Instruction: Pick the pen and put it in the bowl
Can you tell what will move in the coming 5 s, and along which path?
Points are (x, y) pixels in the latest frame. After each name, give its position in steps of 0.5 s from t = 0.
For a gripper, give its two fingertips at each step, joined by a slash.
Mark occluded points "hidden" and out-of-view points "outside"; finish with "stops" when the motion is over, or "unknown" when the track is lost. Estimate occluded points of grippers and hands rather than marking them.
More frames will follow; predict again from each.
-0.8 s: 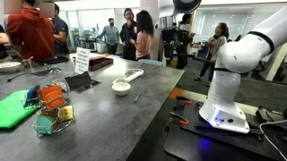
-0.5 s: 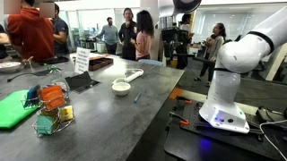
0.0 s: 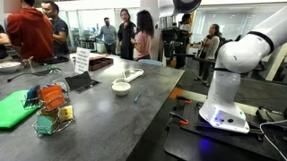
blue pen: (137, 98) (137, 98) (137, 98) (137, 98) (137, 98) (137, 98) (137, 98) (137, 98) (137, 94) (133, 86) (129, 82)
gripper: (170, 61)/(168, 64) (165, 64)/(158, 68) (157, 77)/(146, 79) (151, 86)/(139, 87) (147, 91)/(135, 90) (145, 94)/(135, 93) (144, 95)/(137, 94) (141, 95)/(138, 95) (141, 91)/(139, 91) (137, 82)/(135, 82) (129, 79)/(128, 79)

